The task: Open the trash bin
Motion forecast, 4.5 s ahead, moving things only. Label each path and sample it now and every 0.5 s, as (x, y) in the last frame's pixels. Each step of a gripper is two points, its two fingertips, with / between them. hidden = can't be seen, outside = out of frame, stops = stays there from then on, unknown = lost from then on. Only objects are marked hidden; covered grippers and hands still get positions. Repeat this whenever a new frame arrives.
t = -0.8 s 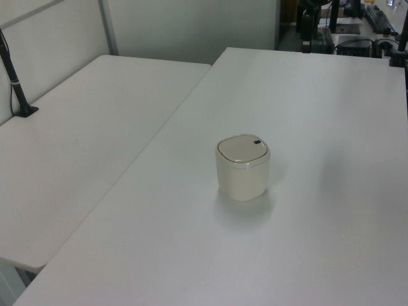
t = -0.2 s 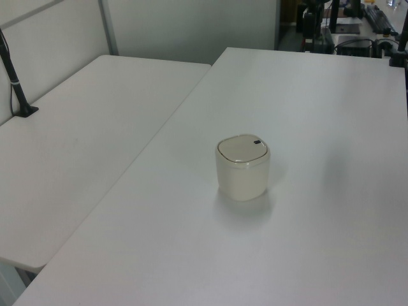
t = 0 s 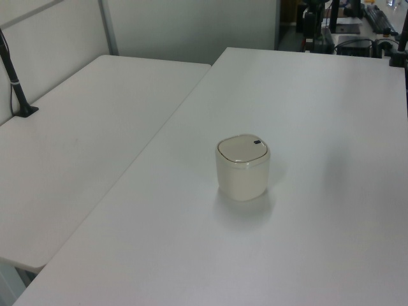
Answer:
gripper: (317, 37)/(310, 50) (315, 44)/(311, 51) (311, 52)/(311, 52) (296, 81)/(296, 81) (269, 115)/(269, 115) (254, 141)/(254, 141) (253, 144)/(253, 144) (252, 143)/(252, 144) (265, 99)/(265, 100) (296, 57)/(296, 58)

